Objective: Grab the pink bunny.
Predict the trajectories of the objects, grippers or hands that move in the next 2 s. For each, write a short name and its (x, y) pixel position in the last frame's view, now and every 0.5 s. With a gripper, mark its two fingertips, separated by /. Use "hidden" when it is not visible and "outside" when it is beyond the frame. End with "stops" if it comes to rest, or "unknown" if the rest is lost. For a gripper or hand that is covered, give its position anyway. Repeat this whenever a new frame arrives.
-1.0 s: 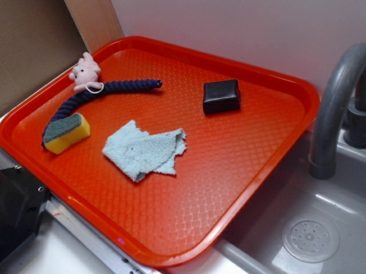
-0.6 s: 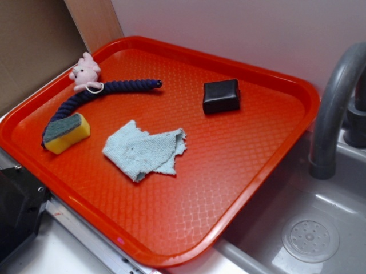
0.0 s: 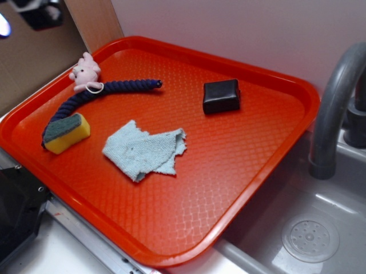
robot's right gripper: (6, 30)/(49, 21) (45, 47)/(85, 33) (60, 60)/(97, 50) (62, 74)/(98, 68) (67, 78)/(100, 74)

